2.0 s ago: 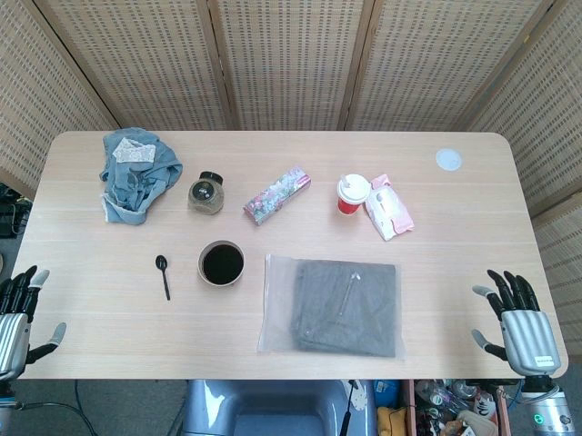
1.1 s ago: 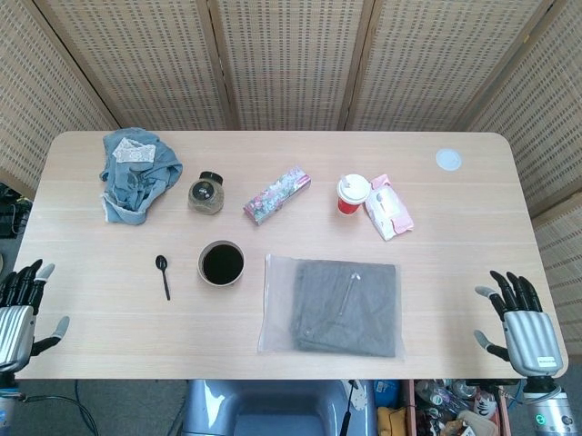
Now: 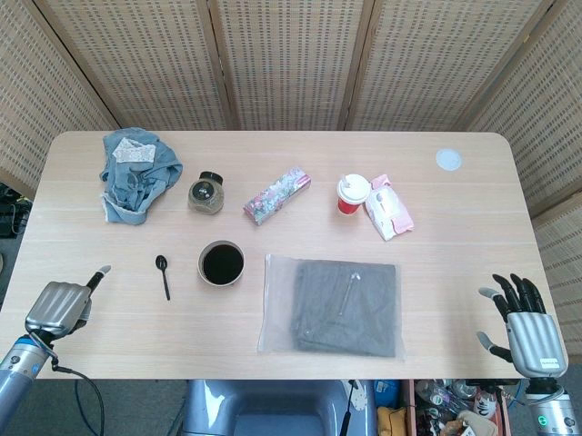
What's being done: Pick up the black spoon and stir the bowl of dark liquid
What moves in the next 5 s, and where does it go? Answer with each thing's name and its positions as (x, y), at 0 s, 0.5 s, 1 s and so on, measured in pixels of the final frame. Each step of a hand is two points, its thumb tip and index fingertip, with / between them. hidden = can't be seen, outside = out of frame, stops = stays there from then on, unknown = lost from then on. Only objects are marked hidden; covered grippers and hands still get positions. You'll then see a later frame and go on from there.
black spoon: (164, 275) (164, 275) (164, 275) (164, 275) (155, 270) (154, 260) (157, 256) stops
left robot hand: (88, 304)/(109, 267) (105, 295)/(125, 264) (123, 287)/(141, 261) (135, 283)/(152, 258) (147, 280)/(162, 257) (154, 277)/(171, 256) (148, 272)/(162, 248) (133, 260)/(140, 236) (129, 257)/(133, 241) (132, 259)/(136, 245) (135, 258)/(139, 245)
right robot hand: (478, 333)/(480, 291) (480, 335)/(482, 291) (482, 336)/(484, 293) (486, 337)/(488, 294) (489, 338)/(491, 294) stops

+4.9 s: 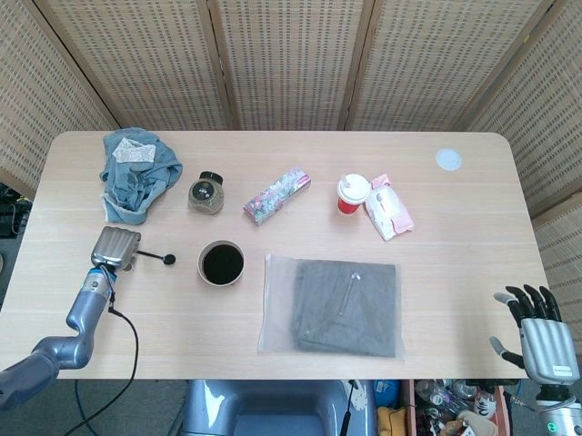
black spoon: (157, 256) (157, 256) (157, 256) (157, 256) (157, 256) (157, 256) (157, 255) (154, 253) (151, 247) (161, 242) (185, 247)
left robot hand: (135, 258)/(138, 246) (137, 257)/(142, 242) (138, 257)/(143, 242) (138, 257)/(143, 243) (139, 257)/(143, 244) (140, 257)/(143, 247) (140, 256)/(143, 248) (136, 255)/(139, 246) (132, 246)/(136, 238) (145, 236)/(150, 229) (177, 241)/(184, 234)

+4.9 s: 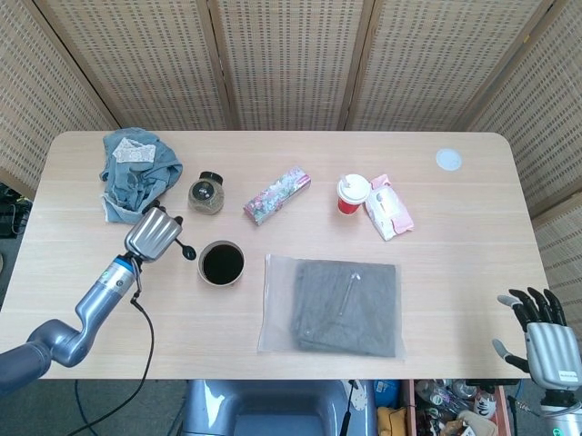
black spoon: (181, 245) (202, 256) (221, 259) (224, 257) (222, 263) (229, 258) (225, 262) (227, 263) (223, 257) (216, 253) (217, 252)
left robot hand: (172, 240)/(178, 233) (197, 246)/(206, 239) (217, 246)/(226, 240) (220, 244)/(230, 238) (219, 251)/(230, 244) (228, 247)/(239, 241) (222, 250)/(233, 244) (225, 251)/(237, 245) (222, 245)/(232, 239) (213, 243)/(224, 237) (214, 240)/(226, 220)
right robot hand: (494, 341)/(498, 298) (496, 342)/(502, 299) (500, 342)/(506, 300) (504, 342)/(510, 300) stops

